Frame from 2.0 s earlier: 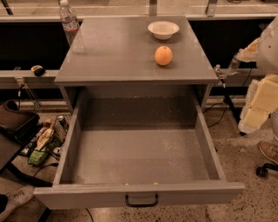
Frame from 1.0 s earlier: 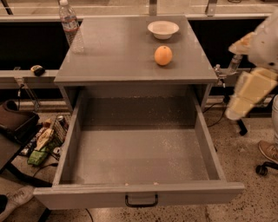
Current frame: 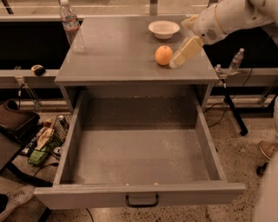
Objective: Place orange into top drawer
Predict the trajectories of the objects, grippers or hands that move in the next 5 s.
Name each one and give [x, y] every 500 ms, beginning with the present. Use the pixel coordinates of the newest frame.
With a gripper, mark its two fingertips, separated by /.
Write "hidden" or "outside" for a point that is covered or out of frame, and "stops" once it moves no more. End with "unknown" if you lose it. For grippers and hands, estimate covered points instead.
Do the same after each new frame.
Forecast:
orange: [163, 55] [163, 55] [163, 55] [163, 55] [163, 55] [162, 55] [161, 55] [163, 50] [169, 35] [180, 32] [181, 62]
robot gripper: [172, 65]/[182, 23] [159, 57]/[171, 23] [152, 56]/[165, 28] [150, 58]/[162, 35] [147, 60]/[159, 43] [146, 60]/[157, 44] [146, 59]/[155, 46] [147, 55]/[155, 41] [152, 40]/[160, 25] [160, 39]/[170, 20] [161, 68]/[169, 50]

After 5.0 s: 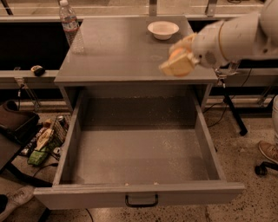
orange: [181, 62] [176, 93] [172, 97] [153, 120] [145, 138] [142, 147] [142, 147] [142, 148] [144, 152] [147, 157] [150, 162]
robot gripper: [161, 68]/[169, 50] [157, 98]/[166, 81] [153, 103]/[161, 86] [137, 127]/[143, 110] [131, 145]/[136, 129] [128, 153]/[133, 137] [128, 153]/[133, 137] [128, 155]/[135, 134] [127, 156]/[135, 128] [125, 156]/[134, 120] [123, 157]/[134, 112]

